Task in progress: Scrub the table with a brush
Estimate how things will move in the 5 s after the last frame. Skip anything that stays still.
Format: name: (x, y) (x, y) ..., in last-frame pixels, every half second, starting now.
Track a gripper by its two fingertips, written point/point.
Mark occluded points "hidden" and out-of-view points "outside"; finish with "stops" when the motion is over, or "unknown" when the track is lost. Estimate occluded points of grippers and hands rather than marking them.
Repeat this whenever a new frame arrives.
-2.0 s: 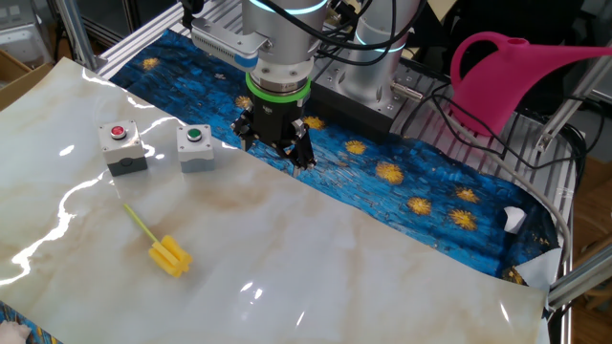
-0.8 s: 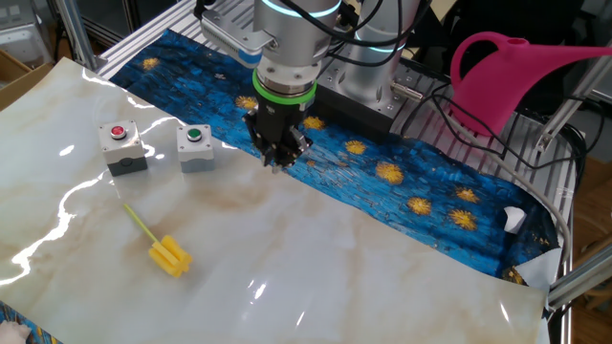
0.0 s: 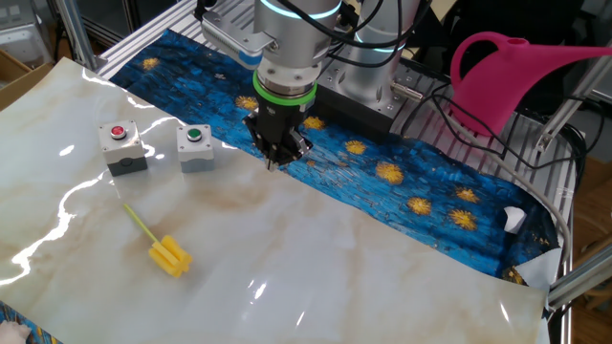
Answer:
gripper: (273, 167)/(273, 167) (273, 168)/(273, 168) (273, 169)/(273, 169) (273, 170)/(273, 170) (273, 171)/(273, 171) (272, 173)/(272, 173) (270, 177)/(270, 177) (263, 188)/(263, 188) (250, 198)/(250, 198) (237, 199)/(237, 199) (226, 202)/(226, 202)

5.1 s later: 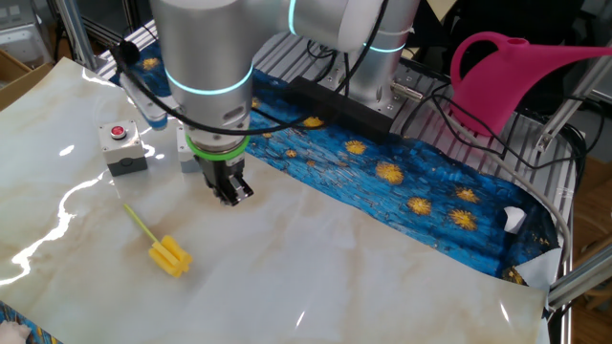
gripper: (224, 204)/(224, 204) (215, 209)/(215, 209) (205, 210)/(205, 210) (205, 209)/(205, 209) (205, 209)/(205, 209) (204, 211)/(204, 211) (205, 210)/(205, 210) (202, 214)/(202, 214) (187, 225)/(187, 225) (174, 236)/(175, 230) (157, 249)/(164, 230)

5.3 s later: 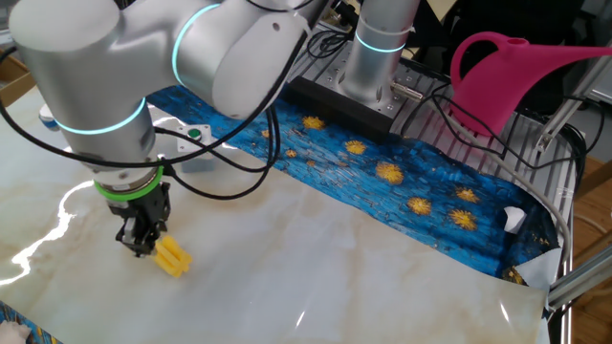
gripper: (151, 252)/(160, 233) (137, 258)/(148, 239) (131, 260)/(142, 242) (129, 259)/(138, 241) (135, 249)/(136, 248) (134, 251)/(134, 251) (135, 249)/(135, 249) (135, 250)/(135, 250) (136, 249)/(136, 249) (134, 252)/(134, 252) (138, 245)/(138, 245)

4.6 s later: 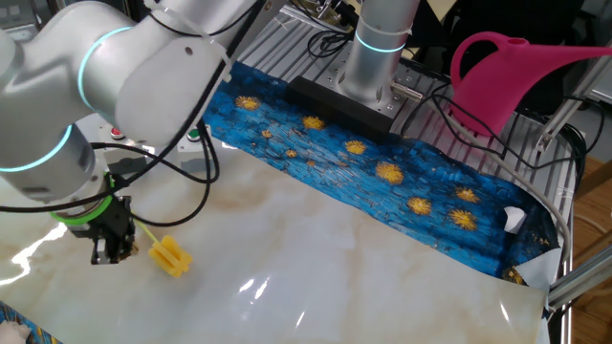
gripper: (135, 252)/(135, 252) (138, 245)/(138, 245) (133, 251)/(133, 251) (134, 251)/(134, 251) (136, 247)/(136, 247) (131, 248)/(134, 236) (138, 247)/(145, 225) (141, 249)/(151, 221) (142, 246)/(147, 229) (145, 239)/(145, 239) (147, 236)/(147, 236)

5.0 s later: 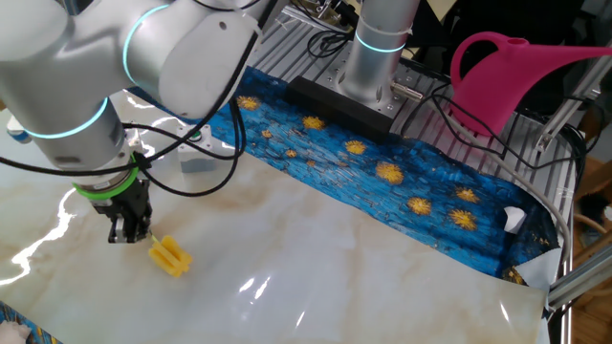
yellow sponge brush: (162, 245) (162, 245) (162, 245) (162, 245) (162, 245) (162, 245) (162, 245) (162, 245) (167, 241) (172, 238) (172, 238)
gripper: (147, 236)/(147, 236) (144, 239)/(144, 239) (146, 236)/(146, 236) (144, 238)/(145, 237) (136, 244)/(145, 230) (125, 255)/(143, 228) (126, 257)/(144, 231) (126, 259)/(143, 232) (127, 258)/(142, 234) (135, 247)/(136, 245) (135, 246)/(135, 246)

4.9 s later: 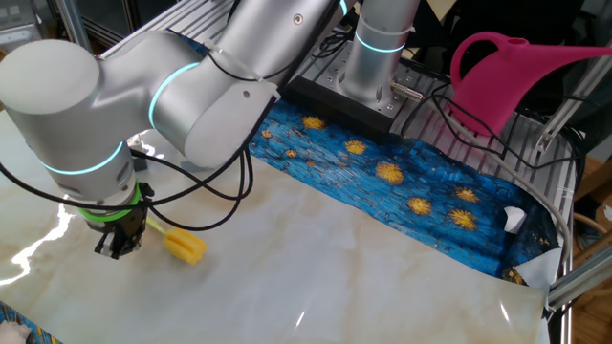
gripper: (135, 246)/(135, 246) (136, 246)/(136, 246) (136, 245)/(136, 245) (135, 248)/(135, 248) (137, 246)/(137, 246) (136, 249)/(138, 243) (132, 256)/(141, 234) (140, 259)/(152, 231) (148, 258)/(160, 229) (150, 254)/(161, 225) (150, 252)/(160, 223)

